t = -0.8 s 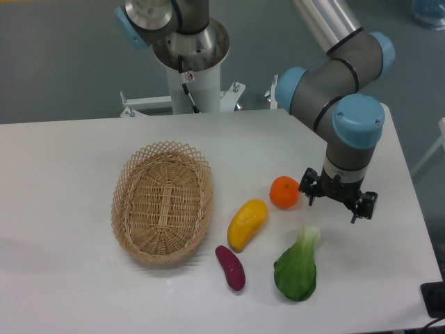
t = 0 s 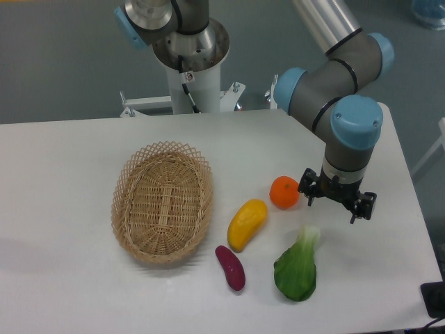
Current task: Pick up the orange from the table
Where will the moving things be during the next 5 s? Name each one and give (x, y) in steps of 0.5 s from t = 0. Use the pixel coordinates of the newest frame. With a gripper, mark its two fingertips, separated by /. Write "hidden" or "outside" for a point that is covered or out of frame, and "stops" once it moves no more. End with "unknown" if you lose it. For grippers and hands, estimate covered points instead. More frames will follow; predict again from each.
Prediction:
orange: (284, 192) (284, 192) (284, 192) (284, 192) (284, 192) (287, 194) (294, 198) (305, 202) (317, 207) (324, 207) (328, 209)
gripper: (350, 219)/(312, 204) (341, 215)/(304, 199) (324, 194)/(290, 179) (307, 193)/(275, 176) (305, 199)/(274, 183) (305, 199)/(274, 183) (303, 199)/(281, 190) (316, 205)/(292, 195) (332, 209)/(305, 198) (338, 209)/(311, 197) (343, 212)/(317, 201)

